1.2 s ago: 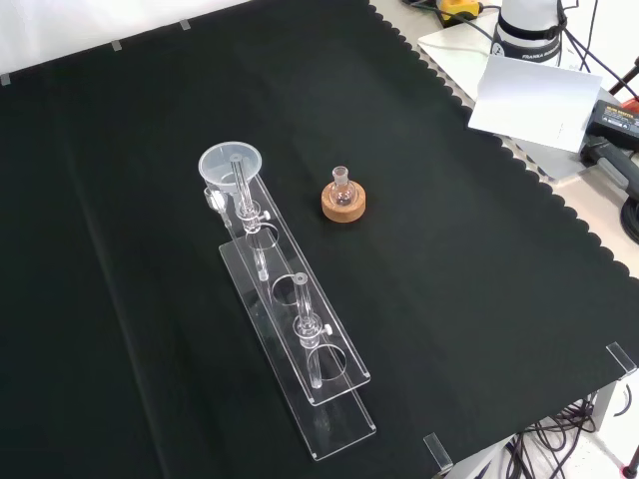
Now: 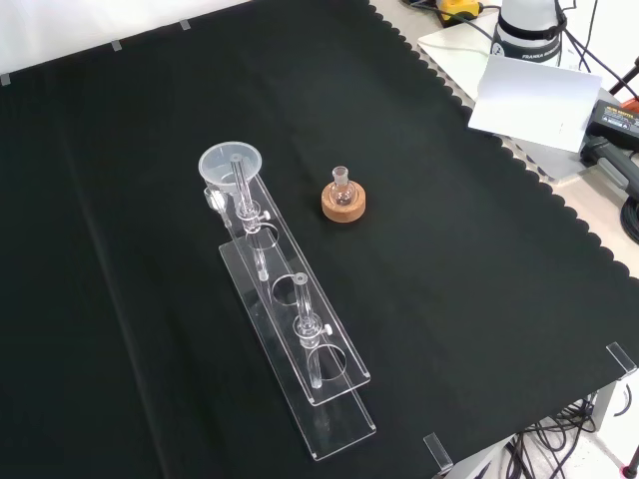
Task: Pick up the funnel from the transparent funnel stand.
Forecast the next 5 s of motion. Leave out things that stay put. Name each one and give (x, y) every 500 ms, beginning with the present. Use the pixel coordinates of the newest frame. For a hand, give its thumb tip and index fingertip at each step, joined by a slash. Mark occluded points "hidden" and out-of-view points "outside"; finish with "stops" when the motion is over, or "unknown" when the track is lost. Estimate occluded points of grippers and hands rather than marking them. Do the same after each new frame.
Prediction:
robot hand: outside outside outside outside (268, 105)/(179, 92) (272, 146)/(174, 141) (280, 167)/(182, 170) (281, 176)/(186, 182) (281, 181)/(186, 188) (276, 180)/(185, 187) (273, 171)/(186, 173)

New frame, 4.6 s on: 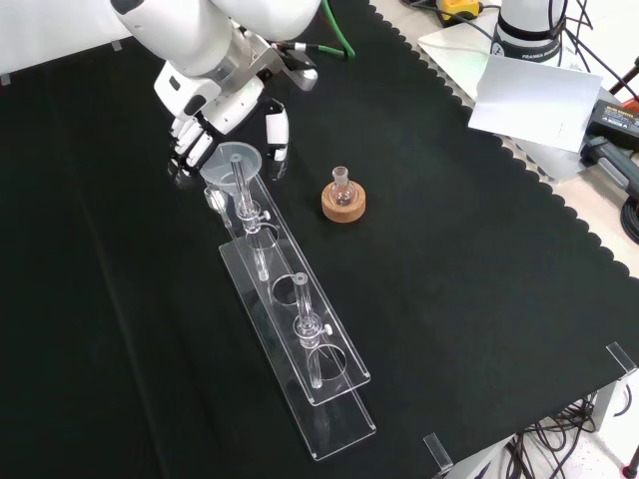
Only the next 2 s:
translucent plastic funnel: (231, 174) (232, 161) (233, 148) (240, 116) (247, 84)
robot hand: (275, 180)/(185, 187) (273, 169)/(186, 170) (272, 158)/(188, 153) (279, 128)/(194, 116) (287, 98)/(199, 80)

